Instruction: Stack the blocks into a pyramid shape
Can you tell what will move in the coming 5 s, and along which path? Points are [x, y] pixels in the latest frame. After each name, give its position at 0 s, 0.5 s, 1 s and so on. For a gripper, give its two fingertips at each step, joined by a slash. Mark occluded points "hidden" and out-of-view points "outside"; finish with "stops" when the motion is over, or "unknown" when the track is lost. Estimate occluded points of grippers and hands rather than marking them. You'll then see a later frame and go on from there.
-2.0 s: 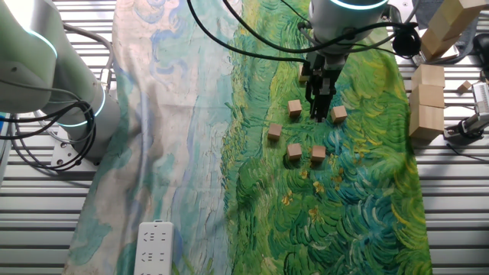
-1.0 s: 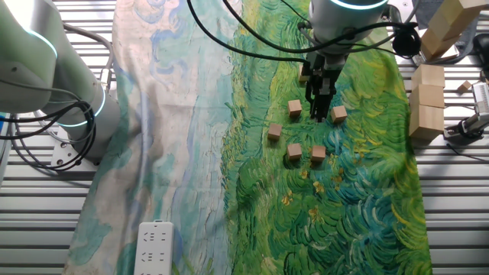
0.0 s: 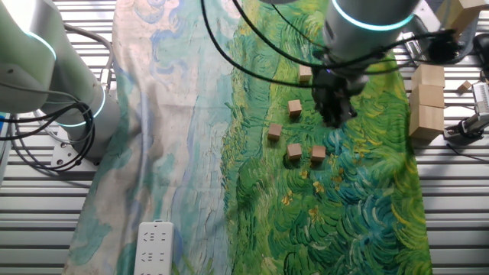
gripper: [319, 108]/[327, 125] [330, 131]/[331, 132] [327, 133]/[327, 133] [318, 123]/[319, 123] [311, 109]/[317, 114] [300, 95]/[319, 110] [289, 90]/[316, 116] [289, 104]/[312, 125] [291, 120]/[316, 140] [294, 125]/[313, 140] [294, 125]/[314, 139]

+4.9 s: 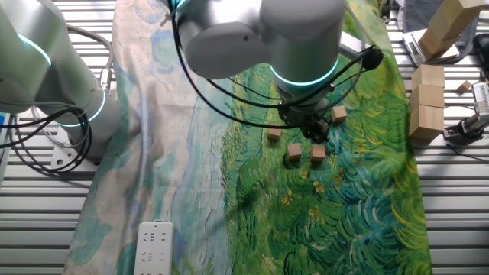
gripper: [294, 125]/[314, 139] [293, 126]/[313, 139] [294, 124]/[312, 140] [294, 124]/[312, 141] [296, 123]/[313, 142] [299, 131]/[309, 149] [307, 144]/[314, 160] [308, 142]/[315, 166] [305, 142]/[312, 165] [304, 137]/[310, 160] [301, 136]/[308, 159]

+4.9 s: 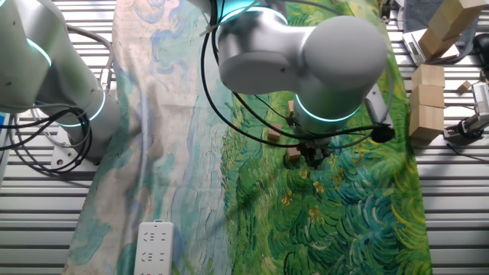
gripper: [302, 136]/[309, 159] [297, 136]/[305, 158] [297, 137]/[306, 158] [297, 140]/[305, 162] [296, 147]/[299, 164] [297, 144]/[298, 167] [300, 143]/[299, 166] [298, 140]/[298, 163] [297, 141]/[297, 161] [296, 146]/[298, 156] [297, 144]/[298, 155]

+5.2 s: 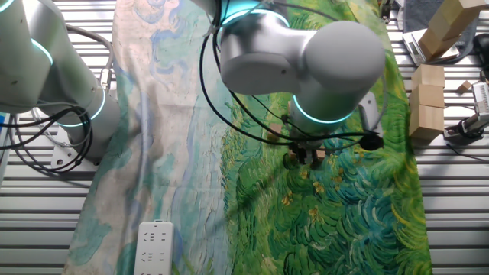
small wooden cube: [296, 151] [299, 149] [306, 149] [317, 154] hidden hidden hidden hidden hidden hidden hidden
gripper: [297, 144]/[298, 155] [299, 141]/[301, 152] [309, 142]/[310, 153] [321, 144]/[323, 155] [324, 155]/[326, 167] [325, 160]/[328, 171] [327, 159]/[328, 170] [326, 156]/[326, 168] stops

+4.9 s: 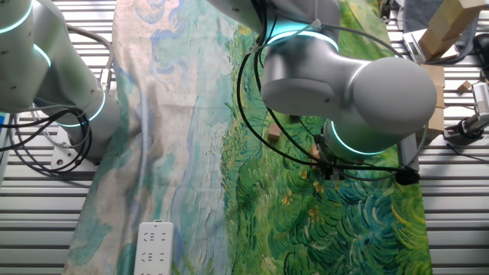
gripper: [322, 156]/[323, 167] [322, 156]/[323, 167] [322, 152]/[324, 170] [322, 160]/[326, 179] [326, 182]/[327, 186] [329, 183]/[329, 183] [327, 178]/[327, 178] [323, 171]/[323, 171] [323, 168]/[323, 168] [323, 171]/[323, 171] [329, 173]/[329, 173]

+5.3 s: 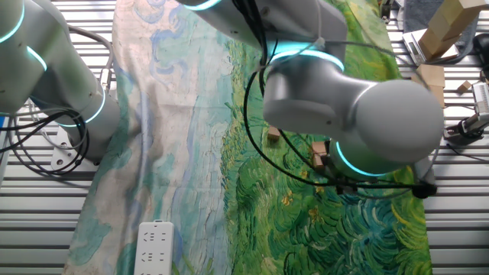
gripper: [332, 171]/[332, 171] [329, 155]/[329, 155] [320, 137]/[320, 137] [310, 129]/[310, 129] [310, 129]/[310, 129] [310, 130]/[310, 130] [310, 130]/[310, 130] [302, 126]/[311, 130] [274, 114]/[295, 124] [261, 115]/[289, 129] [263, 120]/[289, 133]

